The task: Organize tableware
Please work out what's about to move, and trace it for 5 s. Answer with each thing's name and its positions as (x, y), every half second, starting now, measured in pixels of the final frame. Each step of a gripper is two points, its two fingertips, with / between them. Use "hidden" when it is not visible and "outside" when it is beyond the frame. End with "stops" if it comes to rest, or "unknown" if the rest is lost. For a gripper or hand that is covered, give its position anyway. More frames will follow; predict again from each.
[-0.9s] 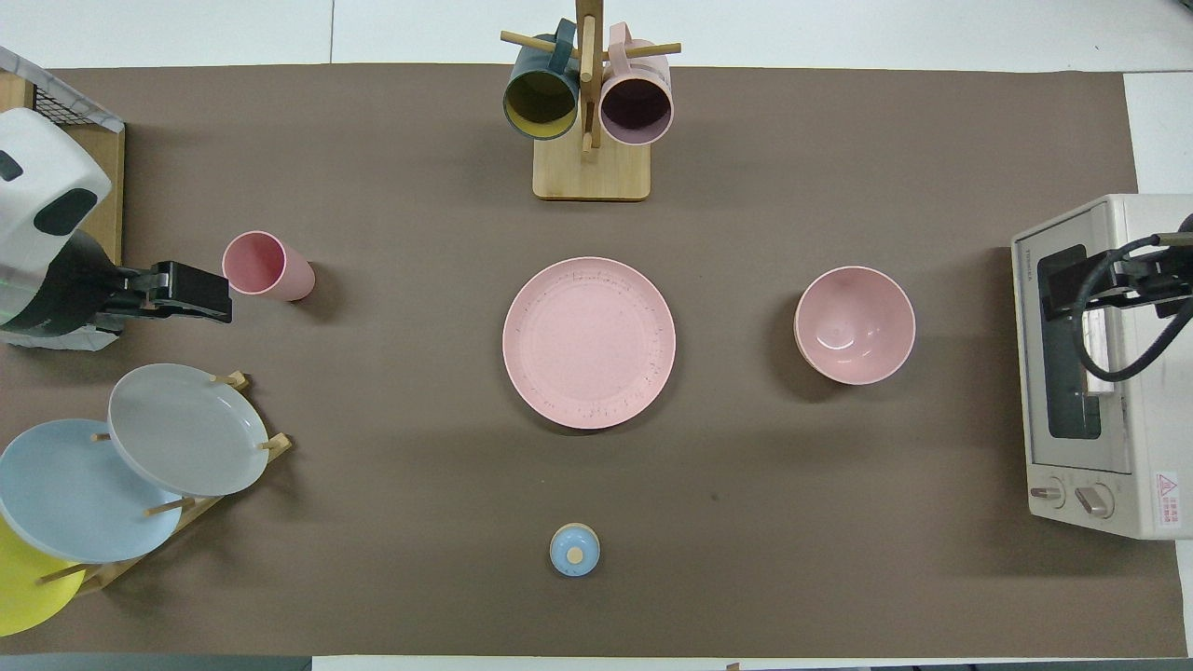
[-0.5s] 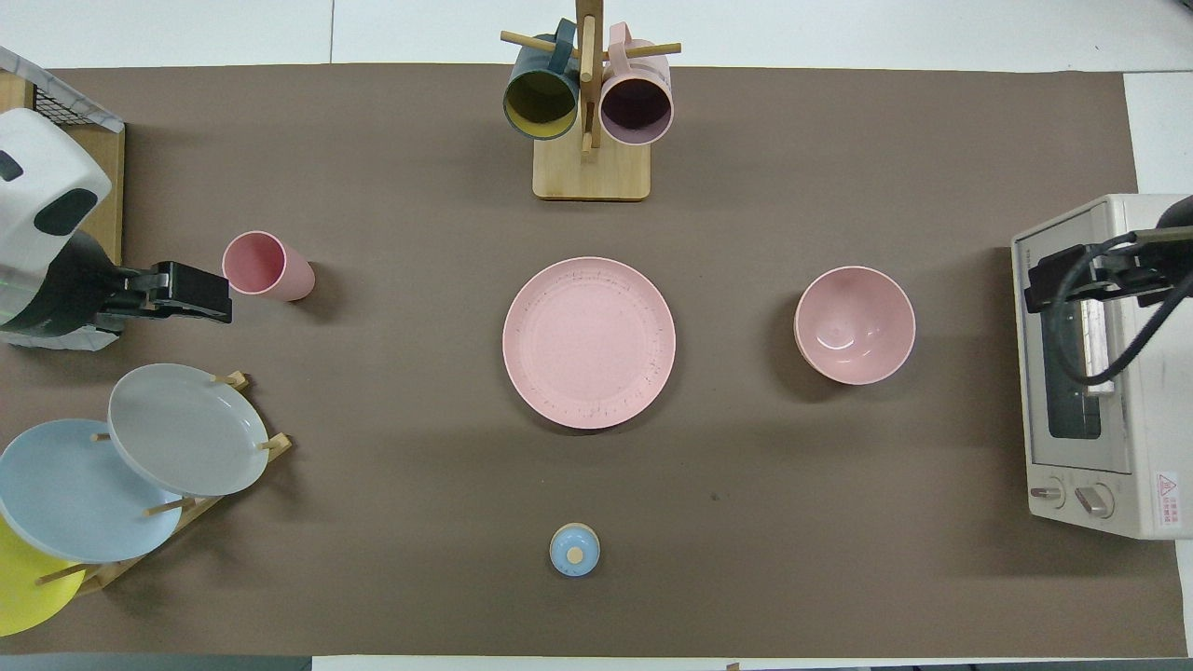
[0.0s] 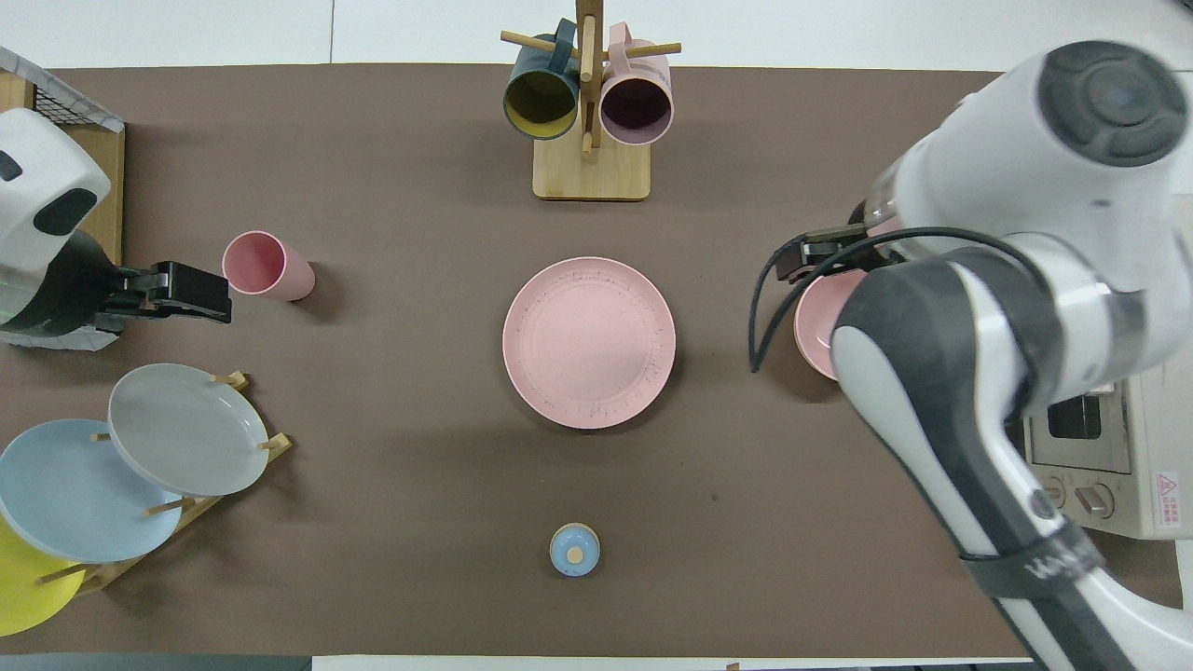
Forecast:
pink bowl: (856, 324) (856, 324) (856, 324) hidden (630, 330) (585, 334) stops
pink cup: (267, 267) (267, 267) (267, 267) (267, 267) (267, 267) (267, 267) (267, 267) (219, 265) (185, 276) (206, 301) (283, 309)
robot's left gripper: (220, 308)/(117, 316) (210, 298)/(108, 307) (267, 250)/(184, 260) (288, 236)/(215, 241) (308, 254)/(238, 257) (315, 265)/(253, 267) (293, 277)/(290, 277) (235, 265)/(231, 265) (215, 274)/(211, 274) (300, 300)/(295, 300) (483, 324)/(479, 325)
robot's right gripper: (897, 262)/(810, 272) (826, 308)/(756, 317) (814, 326)/(774, 337) (792, 313)/(789, 314) (631, 321)/(628, 322) (525, 336)/(522, 336) (532, 335)/(529, 336) (568, 313)/(531, 314) (798, 237)/(707, 245) (988, 253)/(888, 266) (1086, 299)/(986, 309)

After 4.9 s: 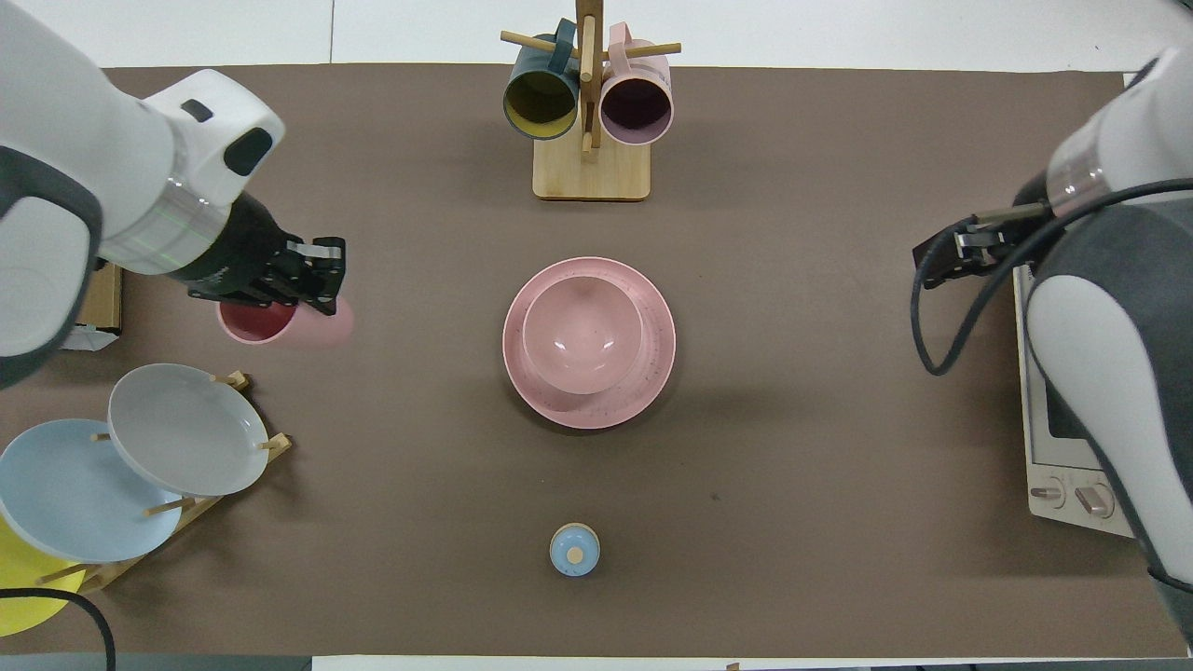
pink cup: (283, 309) hidden hidden hidden hidden (582, 335) stops
robot's left gripper: (429, 313)/(424, 314) (603, 350)/(599, 351) (614, 346)/(610, 347) (612, 340)/(608, 341) (610, 335)/(603, 338) (608, 299)/(545, 322) (373, 254)/(275, 284) (223, 296)/(119, 309) (234, 302)/(130, 315) (233, 301)/(129, 318) (226, 318)/(121, 324)
robot's right gripper: (1073, 299)/(973, 307) (1109, 300)/(1011, 308) (1114, 299)/(1016, 307) (1144, 301)/(1045, 306) (1148, 299)/(1049, 306) (1173, 299)/(1069, 307) stops

